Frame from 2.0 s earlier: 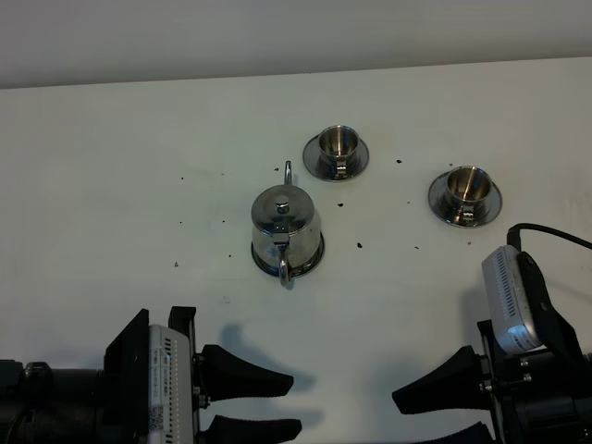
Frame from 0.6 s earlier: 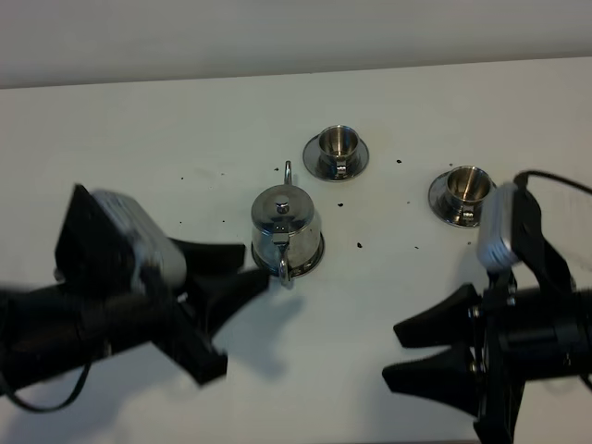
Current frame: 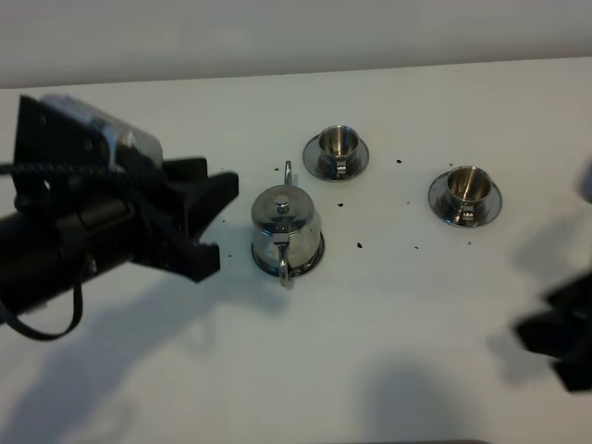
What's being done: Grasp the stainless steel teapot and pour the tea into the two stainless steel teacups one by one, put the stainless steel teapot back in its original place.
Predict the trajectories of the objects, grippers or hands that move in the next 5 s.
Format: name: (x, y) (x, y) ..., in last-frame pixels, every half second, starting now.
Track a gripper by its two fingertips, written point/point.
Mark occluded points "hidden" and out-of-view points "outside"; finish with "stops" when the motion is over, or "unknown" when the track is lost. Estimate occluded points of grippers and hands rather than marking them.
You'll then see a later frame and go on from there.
left gripper: (206, 165)/(238, 180) (183, 126)/(217, 141) (189, 128)/(222, 142) (219, 158)/(250, 173) (254, 183)/(282, 195) (300, 189)/(327, 204) (301, 246)/(321, 252) (225, 241)/(257, 249) (259, 247)/(295, 251) (261, 252)/(299, 254) (262, 257)/(303, 258)

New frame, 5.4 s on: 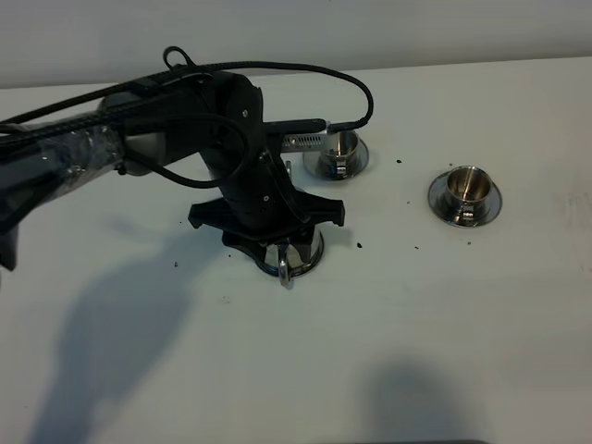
stainless steel teapot: (286, 227) (286, 227) (286, 227) (286, 226) (287, 223) (287, 222) (288, 219) (286, 212) (288, 193) (327, 171) (352, 162)
left gripper: (264, 260)/(306, 260) (266, 262)/(308, 261) (266, 263)/(307, 263) (268, 266)/(301, 264) (271, 267)/(288, 265) (275, 270)/(288, 270) (273, 265)/(285, 266) (268, 259)/(280, 260) (265, 240)/(276, 242) (288, 203)/(298, 209) (307, 183)/(314, 191)

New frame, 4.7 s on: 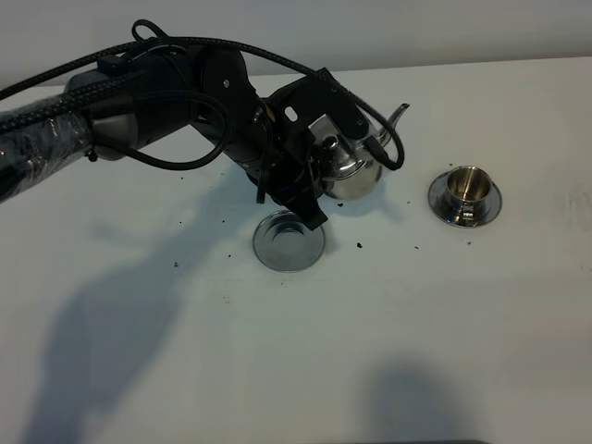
stainless steel teapot: (345, 162) (358, 163) (380, 139) (379, 133) (379, 128) (383, 126) (391, 126) (399, 127) stops
left gripper: (300, 188)/(309, 194) (312, 180)/(319, 188) (334, 154)/(340, 163) (335, 143)/(340, 152) (337, 131)/(340, 141) (343, 124)/(345, 134) (353, 118)/(353, 128) (363, 113)/(362, 123) stops

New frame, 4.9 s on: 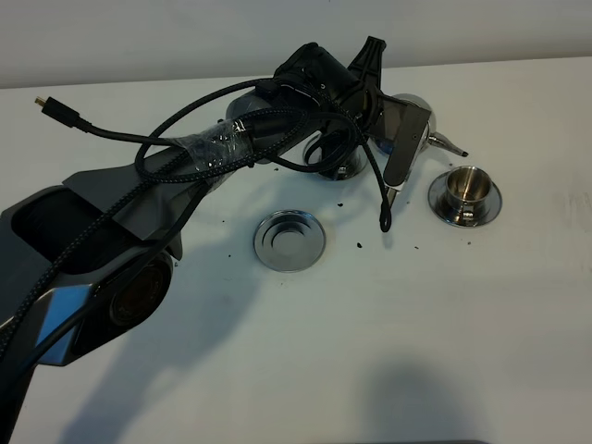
stainless steel teapot: (401, 129) (405, 130) (410, 129) (413, 124) (421, 117) (427, 112) (429, 112) stops
left gripper: (365, 112)/(364, 122) (372, 111)/(369, 121) (379, 108)/(375, 118) (384, 101)/(381, 111) (395, 93)/(391, 102) (404, 88)/(399, 96) (406, 87)/(401, 95) stops

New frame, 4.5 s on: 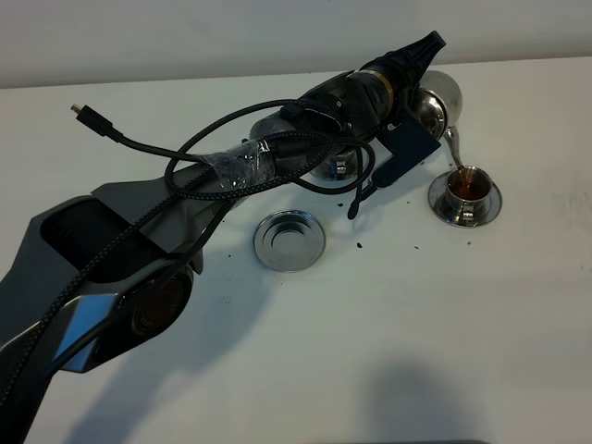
stainless steel teapot: (430, 107) (427, 108) (424, 108) (422, 108) (424, 110) (407, 140) (396, 185) (399, 187) (344, 118) (262, 101) (228, 110)
left gripper: (410, 82)/(404, 90) (407, 83)/(401, 90) (404, 83)/(398, 90) (400, 83)/(395, 91) (390, 95)/(388, 104) (362, 147)/(366, 156) (348, 209)/(356, 216) (351, 211)/(359, 218) (296, 144)/(304, 152) (216, 130)/(225, 137) (182, 131)/(189, 138)

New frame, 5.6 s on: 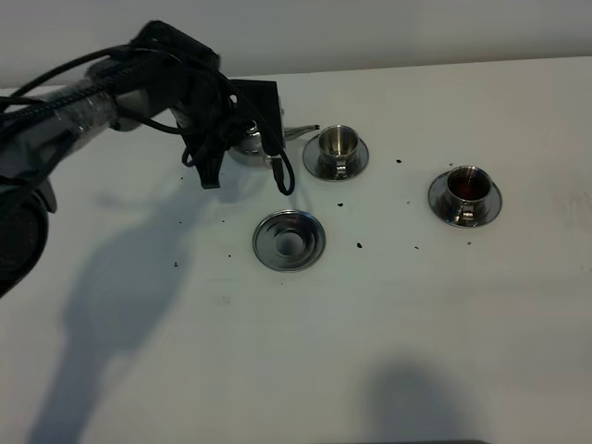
stainless steel teapot: (249, 128) (261, 121) (263, 120) (265, 119) (268, 111) (274, 101) (280, 94) (279, 91) (279, 83) (283, 81) (280, 78)
left gripper: (206, 132)/(209, 142) (219, 121)/(220, 130) (224, 113)/(224, 122) (230, 104)/(228, 114) (235, 93)/(232, 103) (243, 82)/(240, 91) (252, 74)/(248, 82) (253, 69)/(248, 77) (256, 61)/(251, 68) (260, 59)/(254, 66) (259, 55)/(253, 63)

